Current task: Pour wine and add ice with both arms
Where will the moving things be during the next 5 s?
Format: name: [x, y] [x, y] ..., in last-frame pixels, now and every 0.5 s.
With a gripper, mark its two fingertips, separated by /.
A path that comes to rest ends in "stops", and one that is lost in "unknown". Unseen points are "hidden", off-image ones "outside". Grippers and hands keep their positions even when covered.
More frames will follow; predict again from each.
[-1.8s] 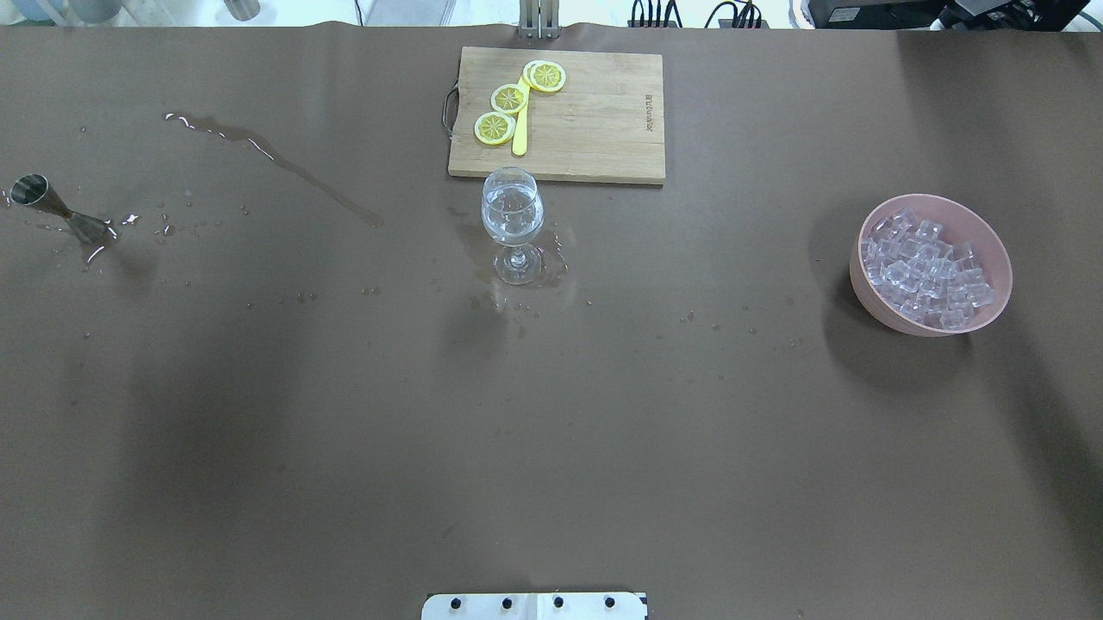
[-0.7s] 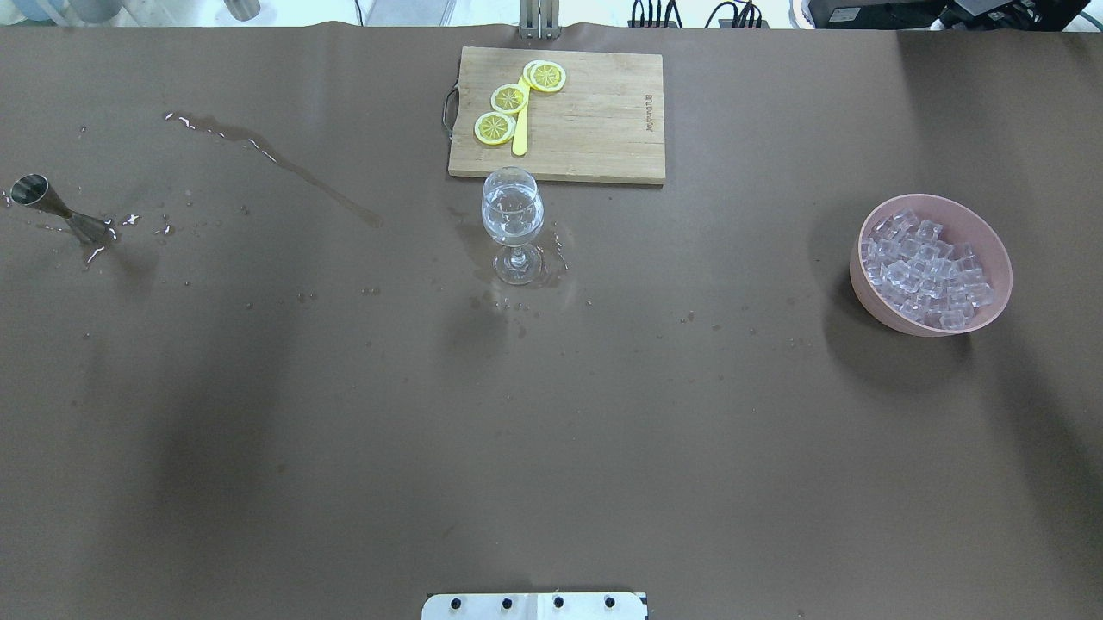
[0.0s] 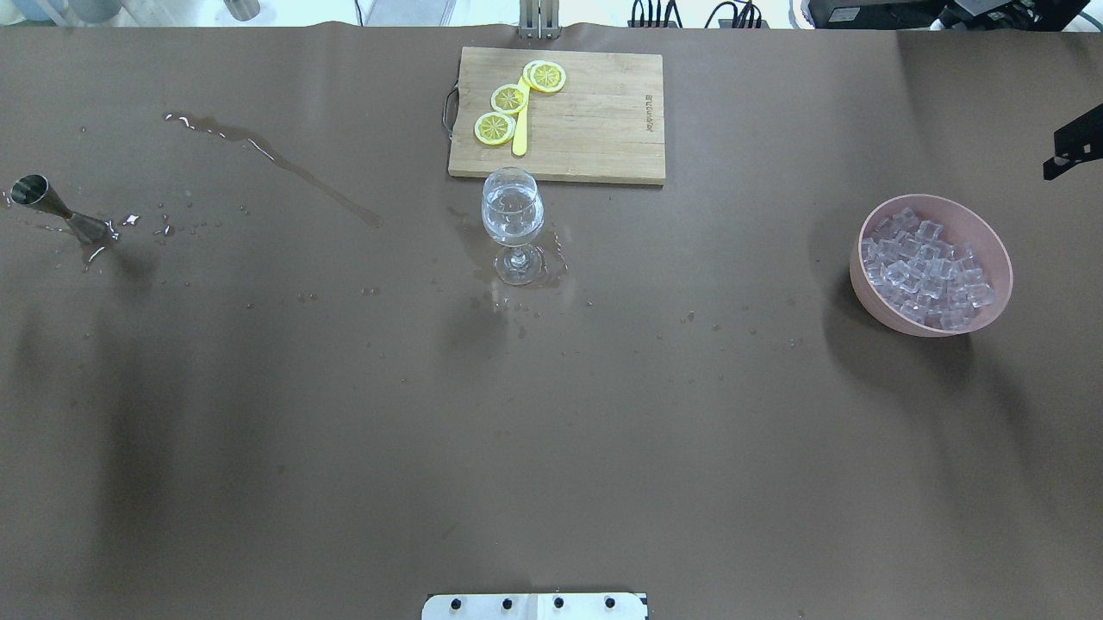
robot's left gripper: outside outside outside/[42, 216] [9, 226]/[70, 223] [19, 216]/[79, 214] [13, 197]/[74, 196] [22, 200]/[84, 199] [50, 205]/[98, 205] [69, 206]/[101, 206] [68, 209]/[96, 210] [65, 213]/[89, 213]
robot's right gripper: [1048, 176]/outside [1000, 195]/[1077, 206] [959, 197]/[1032, 207] [938, 202]/[1008, 211] [924, 212]/[992, 222] [922, 230]/[984, 239] [927, 247]/[987, 256] [914, 253]/[968, 261] [918, 256]/[960, 262] [925, 261]/[959, 265] [928, 264]/[963, 269]

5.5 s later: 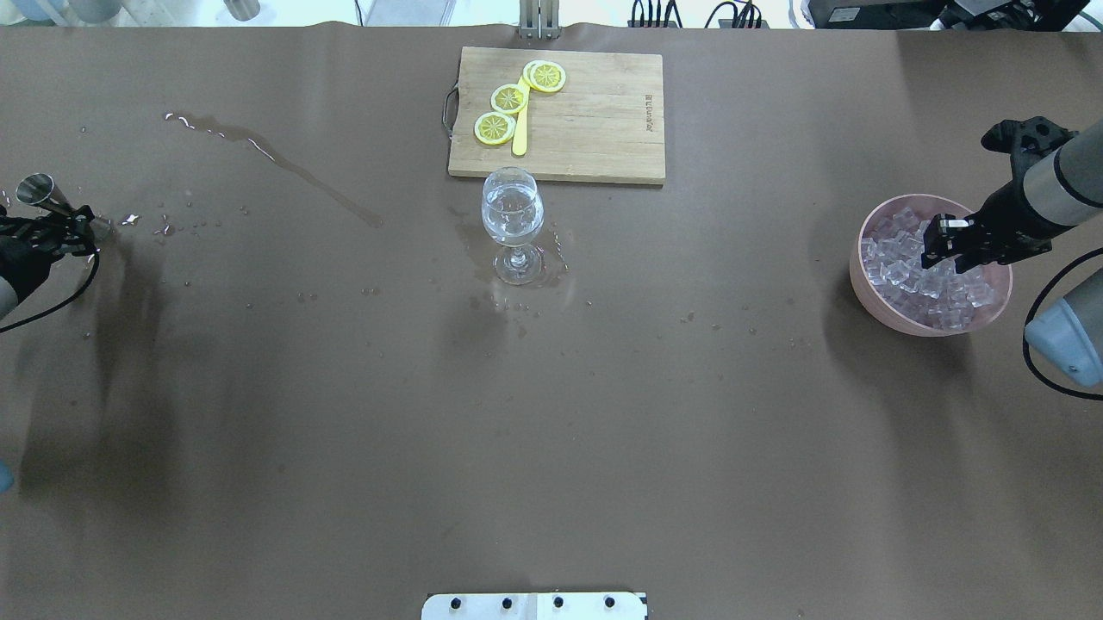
steel jigger: [67, 212] [67, 212] [69, 211] [72, 209] [79, 201] [74, 169] [86, 121] [108, 82] [173, 56] [233, 45] [286, 51]
clear ice cube: [938, 267] [934, 268] [932, 267] [939, 248] [870, 215] [786, 199] [753, 184] [768, 178] [775, 176] stops
robot's left gripper: [69, 211]/[90, 211] [68, 209]/[92, 210] [69, 208]/[92, 208] [75, 207]/[89, 207] [82, 201]/[96, 201] [82, 170]/[97, 171] [88, 128]/[105, 130] [87, 87]/[107, 90] [200, 57]/[220, 63] [222, 32]/[243, 42] [259, 35]/[280, 45]
robot's right gripper: [928, 266]/[961, 270] [926, 268]/[948, 270] [925, 265]/[943, 267] [929, 244]/[948, 247] [863, 207]/[884, 211] [763, 198]/[784, 204] [735, 182]/[755, 188] [758, 175]/[779, 181] stops

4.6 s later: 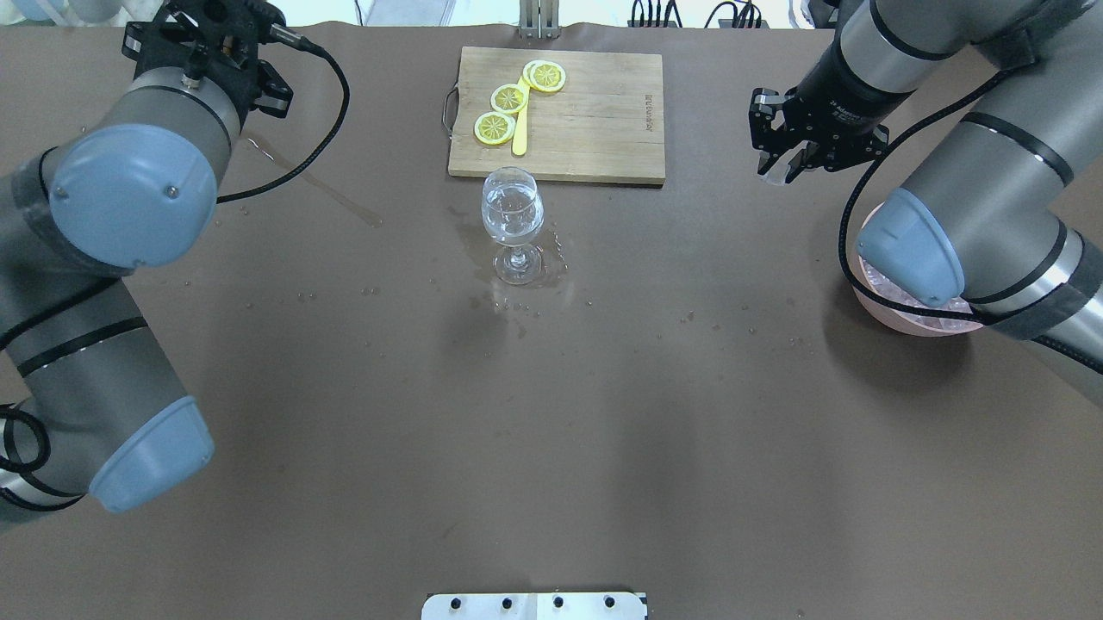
steel jigger: [236, 50] [302, 51] [384, 106] [428, 140] [429, 145] stops
robot's left gripper: [221, 36]/[243, 45] [288, 33]/[308, 43] [391, 96]/[409, 104] [422, 153]/[439, 160] [420, 162]/[436, 170] [418, 146]/[434, 155] [425, 138]/[440, 148] [436, 145]/[450, 155] [426, 150]/[438, 161] [417, 149]/[429, 161] [411, 147]/[423, 159]

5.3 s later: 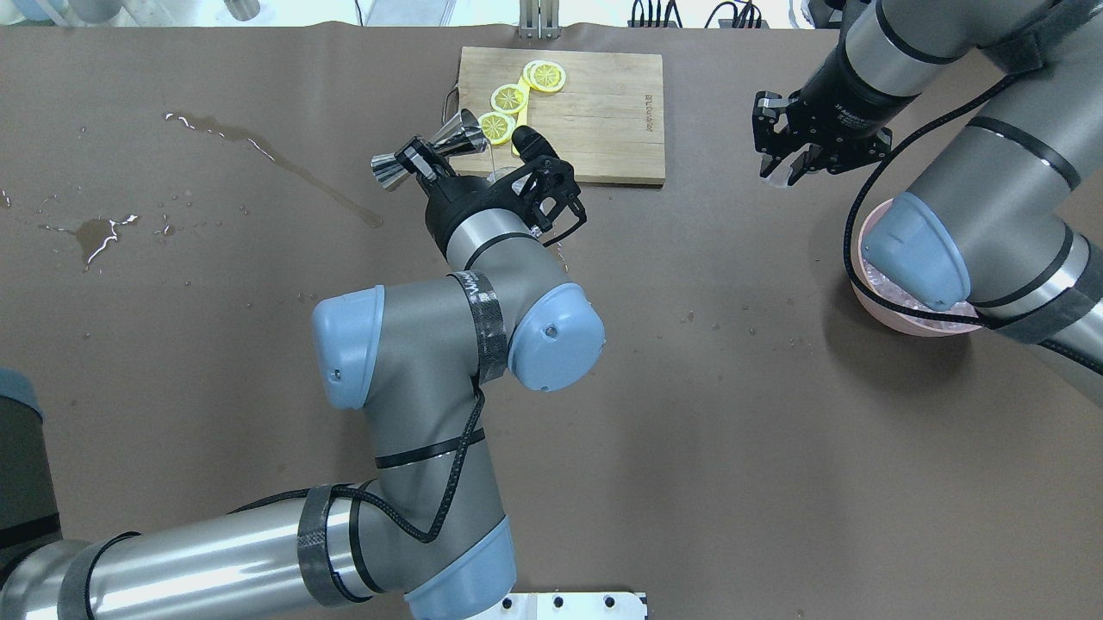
steel jigger: [431, 148] [445, 139] [413, 122] [303, 102] [218, 118] [179, 149] [127, 178] [104, 192] [86, 202] [65, 214] [45, 210]
clear ice cube: [777, 177] [777, 177] [761, 181] [704, 197] [637, 213] [596, 198] [587, 164] [556, 154] [521, 149] [502, 160] [503, 169]
robot's left gripper: [415, 144]/[426, 156] [431, 134]/[444, 146] [402, 121]/[418, 132] [292, 96]/[309, 105] [208, 109]/[225, 117] [171, 152]/[187, 158] [125, 182]/[141, 187] [91, 192]/[106, 196] [82, 199]/[96, 203] [65, 211]/[78, 213] [45, 207]/[59, 209]
robot's right gripper: [763, 175]/[784, 181] [763, 174]/[784, 180] [751, 176]/[772, 182] [691, 192]/[711, 200] [622, 217]/[642, 226] [588, 195]/[608, 203] [580, 164]/[600, 172] [559, 132]/[578, 140] [517, 127]/[536, 136] [497, 161]/[515, 170] [502, 167]/[521, 176]

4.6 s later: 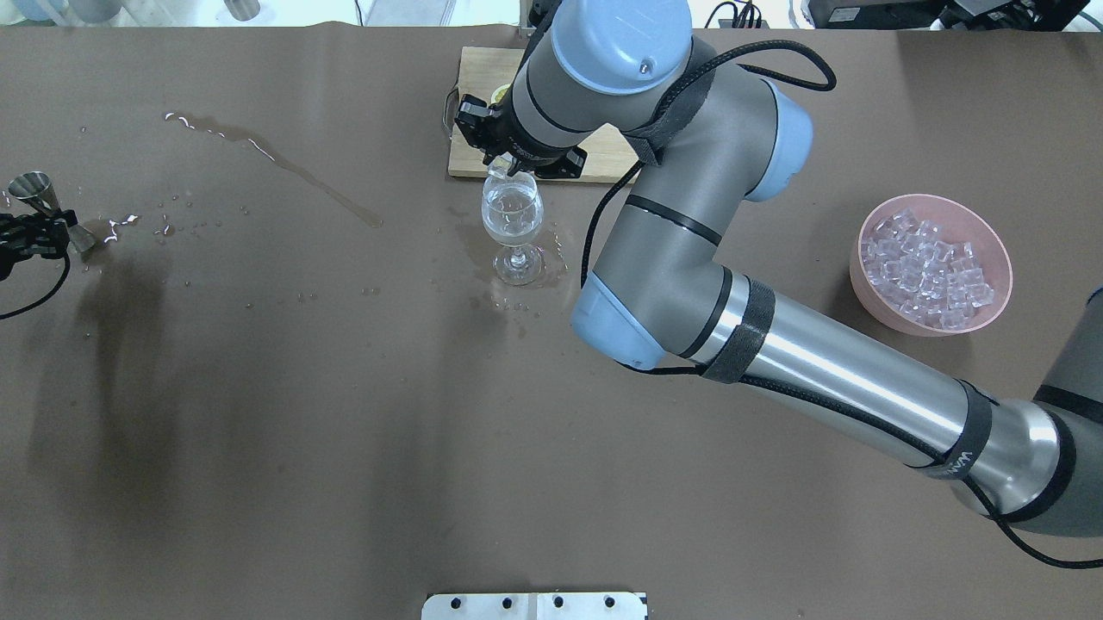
steel jigger: [59, 217] [40, 208] [29, 214] [20, 222] [18, 224] stops
clear ice cube: [500, 165] [504, 170] [509, 171] [518, 171] [520, 171] [521, 172] [515, 195] [512, 210] stops
robot's left gripper: [60, 212]/[74, 215] [43, 206]/[56, 207] [28, 209]/[42, 211] [20, 214]/[34, 216] [16, 216]/[30, 218] [14, 218]/[29, 219] [7, 219]/[30, 221] outside/[25, 230] outside/[3, 254] outside outside
robot's right gripper: [497, 164]/[516, 172] [502, 167]/[521, 175] [505, 167]/[523, 175] [514, 169]/[533, 177] [516, 168]/[535, 177] [516, 168]/[536, 177] [514, 166]/[540, 178] [540, 155]/[572, 168] [659, 127]/[707, 139] [790, 134]/[862, 142] [963, 159]/[1039, 159]

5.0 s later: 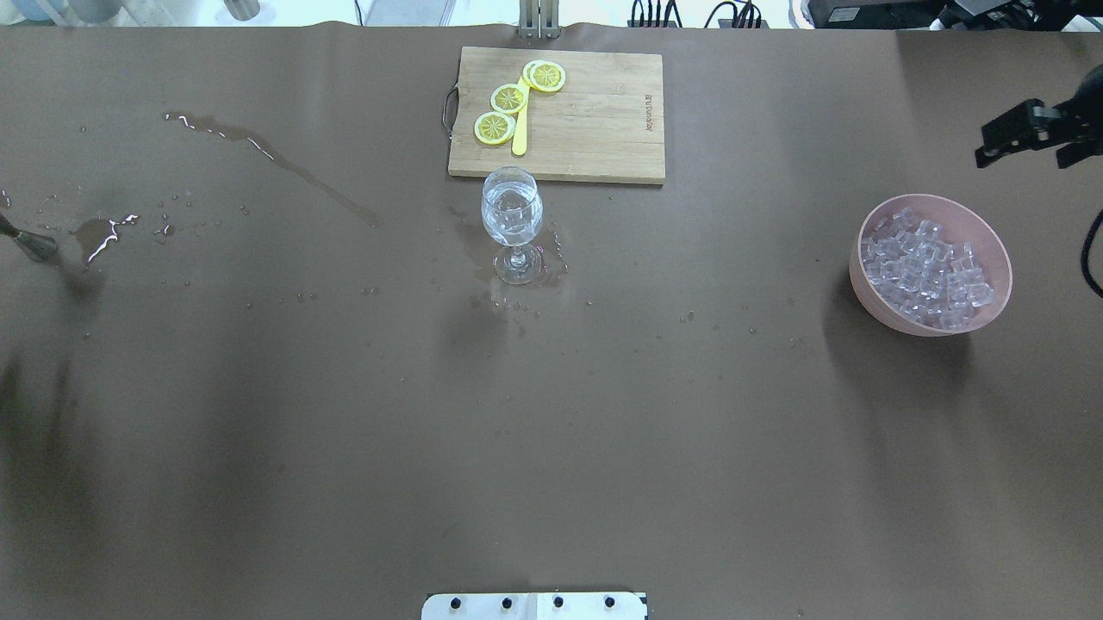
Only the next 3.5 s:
robot's right gripper: [977, 162]/[1054, 162] outside outside outside outside outside outside outside

